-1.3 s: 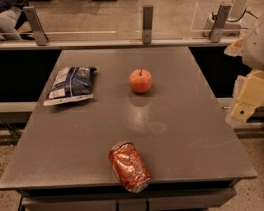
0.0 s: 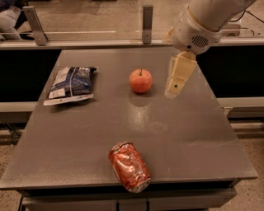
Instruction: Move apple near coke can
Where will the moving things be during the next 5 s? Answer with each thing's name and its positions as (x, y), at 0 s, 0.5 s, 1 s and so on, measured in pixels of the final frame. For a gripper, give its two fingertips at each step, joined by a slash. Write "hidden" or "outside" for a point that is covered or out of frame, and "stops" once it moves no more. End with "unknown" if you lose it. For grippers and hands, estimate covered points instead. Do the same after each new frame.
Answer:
red apple: (141, 81) (141, 81) (141, 81) (141, 81) (141, 81) (141, 81) (141, 81) (141, 81) (141, 81) (144, 81) (147, 80)
robot gripper with yellow fingers: (170, 96)/(163, 40) (154, 98)/(149, 47) (144, 97)/(138, 48) (138, 91)/(131, 43) (132, 91)/(127, 45) (132, 97)/(127, 53) (136, 99)/(132, 56) (140, 99)/(139, 58) (141, 98)/(141, 65) (145, 96)/(145, 69) (148, 94)/(148, 73)

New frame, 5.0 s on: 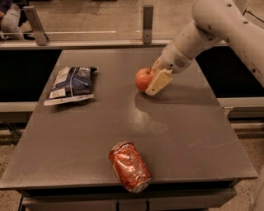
red apple: (147, 80) (148, 79) (151, 80) (154, 87) (160, 104) (154, 121) (152, 127) (153, 131) stops
robot gripper with yellow fingers: (148, 94)/(148, 73) (152, 94)/(149, 69) (158, 96)/(150, 68) (163, 102)/(151, 72) (170, 122)/(154, 89) (165, 140)/(147, 105) (163, 147)/(145, 110) (163, 149)/(145, 114) (168, 152)/(144, 111) (175, 157)/(142, 104) (182, 161)/(140, 97)

